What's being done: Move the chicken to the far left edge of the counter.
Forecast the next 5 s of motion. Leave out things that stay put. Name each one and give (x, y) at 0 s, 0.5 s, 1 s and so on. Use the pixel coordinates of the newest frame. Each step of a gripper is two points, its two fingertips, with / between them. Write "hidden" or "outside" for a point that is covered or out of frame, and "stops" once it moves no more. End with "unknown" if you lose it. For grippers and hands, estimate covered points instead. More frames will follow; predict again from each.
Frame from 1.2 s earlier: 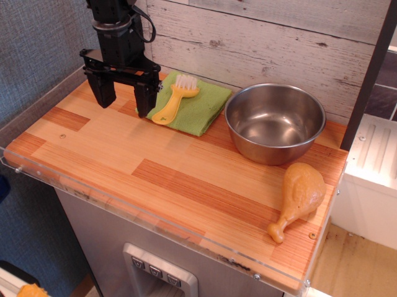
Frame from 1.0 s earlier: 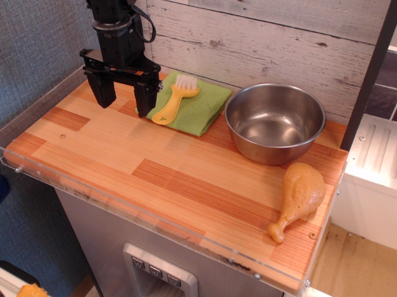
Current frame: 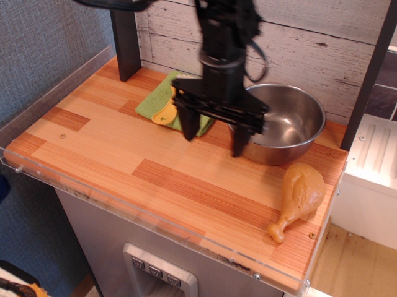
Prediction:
toy chicken drumstick: (300, 197) (300, 197) (301, 194) (309, 188) (303, 167) (292, 141) (211, 97) (132, 88) (96, 99) (87, 113) (80, 118)
black robot gripper: (189, 140)/(236, 156) (234, 170)/(282, 190) (246, 198)/(290, 226) (266, 205)/(302, 231) (263, 190)/(291, 209) (252, 172)/(273, 185) (177, 124)/(197, 136) (105, 113)/(122, 123) (69, 123)/(84, 132) (62, 134)/(76, 143) (51, 130)/(73, 141)

